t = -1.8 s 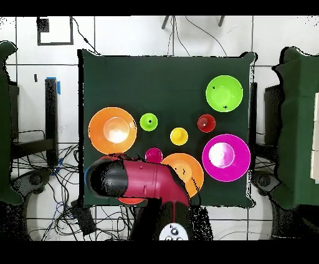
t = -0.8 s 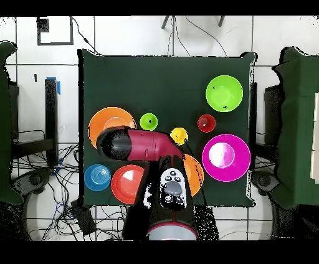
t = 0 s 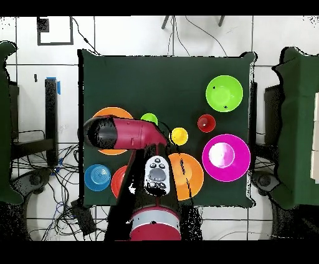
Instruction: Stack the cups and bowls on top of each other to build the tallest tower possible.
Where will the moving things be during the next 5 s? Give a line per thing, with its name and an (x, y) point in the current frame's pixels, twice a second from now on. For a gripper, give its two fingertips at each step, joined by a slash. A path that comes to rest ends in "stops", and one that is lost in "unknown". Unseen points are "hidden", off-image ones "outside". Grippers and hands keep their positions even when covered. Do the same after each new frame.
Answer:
gripper: (118, 124)/(128, 125) (102, 115)/(113, 117) (88, 103)/(98, 106) (93, 101)/(103, 103) (101, 104)/(110, 107) (103, 108)/(112, 111) (99, 113)/(108, 119) (97, 113)/(103, 121) (107, 109)/(112, 117) (114, 108)/(119, 116) (111, 108)/(116, 117)

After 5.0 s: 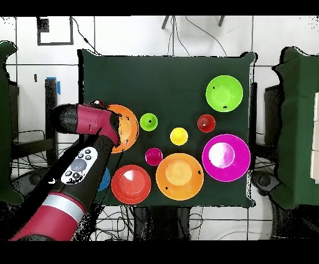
large orange bowl: (115, 129) (115, 128) (115, 128) (115, 128) (115, 128) (115, 128) (115, 128) (115, 128) (115, 128) (119, 126) (122, 123)
small green cup: (149, 122) (149, 122) (149, 122) (149, 122) (149, 122) (149, 122) (149, 122) (149, 122) (149, 122) (153, 121) (156, 119)
gripper: (110, 108)/(114, 116) (110, 106)/(113, 115) (107, 100)/(111, 109) (103, 95)/(107, 105) (104, 96)/(108, 105) (109, 99)/(113, 108) (112, 101)/(116, 110) (113, 102)/(117, 110) (114, 103)/(118, 111) (116, 104)/(120, 112) (117, 100)/(118, 103)

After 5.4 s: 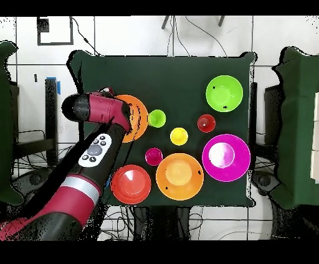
large orange bowl: (124, 119) (125, 117) (124, 117) (123, 116) (121, 116) (120, 115) (119, 114) (118, 113) (116, 111) (111, 105) (104, 98)
small green cup: (157, 119) (158, 117) (157, 117) (155, 116) (154, 116) (153, 117) (152, 117) (150, 116) (149, 116) stops
gripper: (120, 96)/(121, 100) (119, 95)/(121, 97) (118, 95)/(119, 98) (114, 96)/(115, 98) (111, 97)/(111, 99) (109, 98)/(110, 99) (107, 97)/(108, 99) (106, 96)/(107, 98) (105, 94)/(106, 96) (99, 88)/(100, 90) (89, 82)/(90, 83)

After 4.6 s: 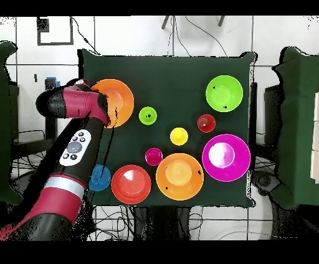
large orange bowl: (109, 104) (103, 97) (103, 83) (102, 72) (99, 68) (91, 64) (87, 63) (84, 64) (75, 67) (68, 70) (70, 71)
gripper: (96, 87)/(97, 88) (89, 81)/(90, 83) (91, 69)/(92, 70) (104, 45)/(104, 47) (93, 43)/(94, 45) (79, 44)/(80, 45) (72, 45)/(73, 46) (73, 47)/(73, 47) (57, 56)/(57, 56) (49, 61)/(49, 61) (55, 56)/(55, 56)

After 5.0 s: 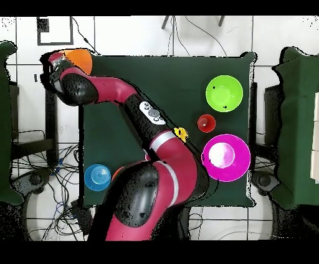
large orange bowl: (70, 71) (68, 71) (65, 75) (59, 85) (52, 89) (48, 90) (49, 93) (53, 94) (56, 98) (59, 100) (64, 101)
gripper: (55, 56)/(55, 56) (56, 58)/(56, 58) (51, 63)/(51, 63) (47, 77)/(47, 77) (37, 83)/(37, 83) (32, 81)/(32, 81) (34, 86)/(34, 86) (41, 86)/(41, 86) (43, 94)/(43, 94) (47, 97)/(47, 97) (53, 96)/(53, 96)

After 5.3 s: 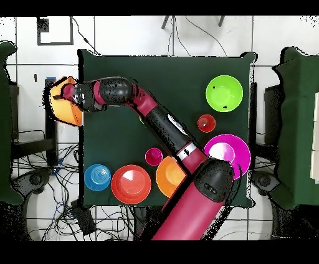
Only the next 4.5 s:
large orange bowl: (66, 102) (71, 99) (74, 98) (75, 99) (76, 100) (78, 101) (80, 101) (82, 101) (83, 101) (85, 100)
gripper: (56, 97)/(56, 97) (62, 95)/(62, 95) (65, 95)/(65, 95) (66, 99)/(66, 99) (68, 102)/(68, 102) (71, 102)/(71, 102) (73, 103)/(73, 103) (77, 102)/(77, 102) (80, 102)/(80, 102) (81, 101)/(81, 101)

